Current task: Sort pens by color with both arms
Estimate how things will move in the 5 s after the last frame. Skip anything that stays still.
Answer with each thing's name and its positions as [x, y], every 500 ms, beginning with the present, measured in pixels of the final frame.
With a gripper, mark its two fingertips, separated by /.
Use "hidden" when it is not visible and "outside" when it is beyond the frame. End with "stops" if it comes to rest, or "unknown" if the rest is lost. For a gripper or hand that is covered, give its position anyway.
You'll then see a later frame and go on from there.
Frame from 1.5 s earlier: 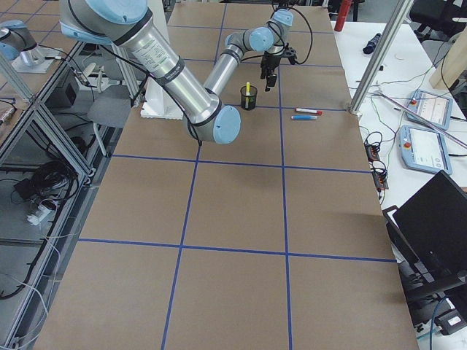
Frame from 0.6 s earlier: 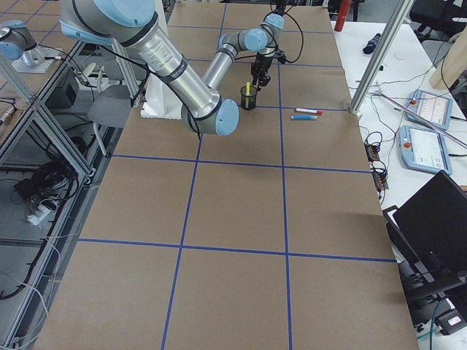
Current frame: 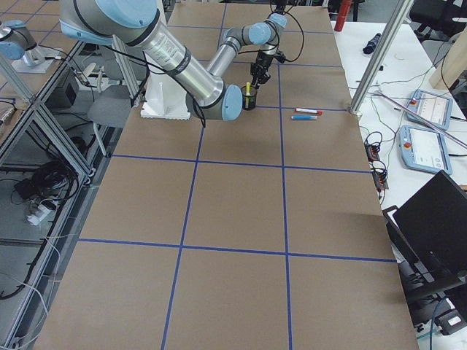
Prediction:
green marker: [248, 98] [248, 98] [248, 98] [248, 98] [248, 98] [248, 97] [247, 90] [258, 83] [269, 75] [285, 76] [302, 80]
robot's right gripper: [253, 85]/[256, 89] [249, 90]/[253, 94] [248, 92]/[252, 96] [246, 92]/[250, 96] [246, 93]/[249, 95] [246, 90]/[248, 92] [243, 82]/[245, 83] [248, 73]/[249, 75] [259, 68]/[260, 70] [277, 65]/[277, 67] [293, 74]/[292, 76]

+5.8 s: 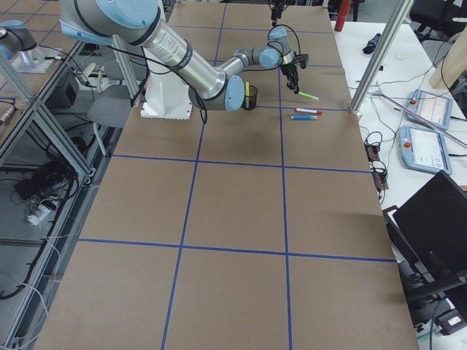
robot's left gripper: [278, 19]/[273, 27] [278, 20]/[273, 27] [277, 20]/[272, 27] [277, 19]/[272, 26] [277, 19]/[273, 26] [274, 28]/[270, 35] [268, 40]/[262, 46] [262, 48]/[255, 54] [265, 54]/[256, 62] [262, 64]/[251, 72] [262, 72]/[250, 80]
robot's right gripper: [297, 92]/[297, 94] [299, 95]/[298, 96] [300, 95]/[299, 97] [301, 90]/[298, 98] [307, 84]/[305, 95] [314, 92]/[315, 104] [316, 101]/[319, 114] [318, 113]/[322, 128] [318, 126]/[323, 142] [317, 136]/[323, 152] [318, 137]/[324, 154]

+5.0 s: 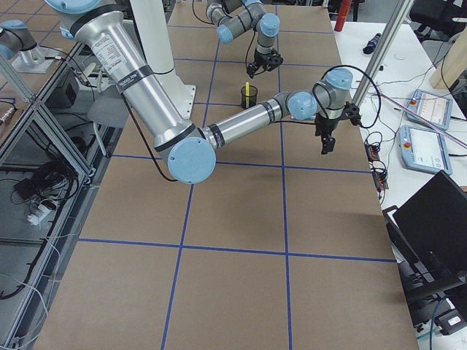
yellow marker: [247, 94] [247, 94] [247, 94] [247, 94] [247, 94] [247, 94] [247, 94] [247, 95] [247, 96] [251, 93] [257, 80]
robot's left gripper: [262, 72]/[250, 80] [257, 76]/[245, 84] [252, 79]/[241, 87] [250, 80]/[241, 86] [250, 80]/[241, 86] [249, 81]/[241, 86] [248, 82]/[241, 86] [247, 83]/[241, 87] [246, 84]/[242, 86] [245, 83]/[243, 84] [246, 72]/[244, 74]

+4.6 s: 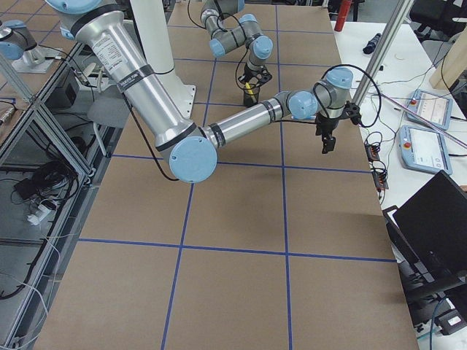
yellow marker: [251, 93] [258, 78] [264, 63] [277, 59] [290, 63] [298, 69] hidden hidden hidden hidden hidden
robot's left gripper: [245, 82]/[243, 83] [247, 70]/[244, 72] [256, 52]/[254, 53] [267, 48]/[266, 50] [277, 56]/[276, 57] [290, 67]/[290, 68] [304, 76]/[304, 78] [308, 85]/[308, 87] [305, 91]/[304, 93] stops

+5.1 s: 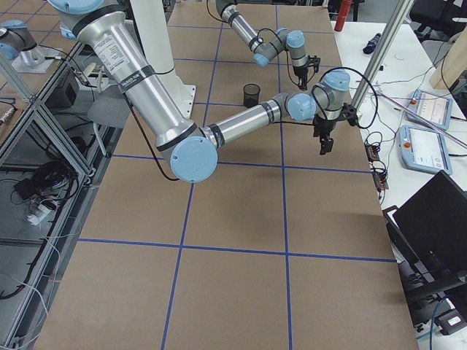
robot's left gripper: [304, 89]/[303, 94] [306, 85]/[303, 95] [308, 74]/[305, 84] [307, 54]/[305, 62] [308, 25]/[305, 33] [304, 5]/[303, 12] outside/[294, 0] outside outside outside outside
robot's right gripper: [316, 137]/[322, 154] [316, 137]/[322, 153] [318, 138]/[325, 155] [324, 153]/[333, 171] [323, 175]/[333, 195] [311, 203]/[324, 225] [299, 210]/[309, 236] [298, 197]/[305, 222] [301, 185]/[306, 208] [300, 183]/[306, 205] [297, 190]/[303, 212]

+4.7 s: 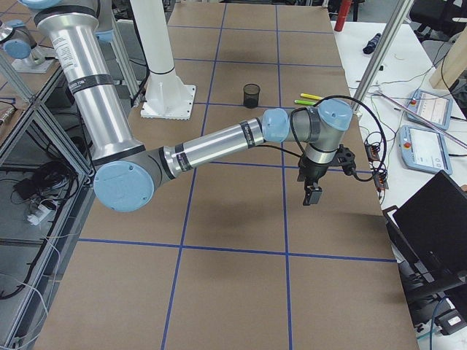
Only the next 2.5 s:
robot's right gripper: [300, 183]/[305, 205] [293, 197]/[299, 220] [290, 201]/[295, 225] stops

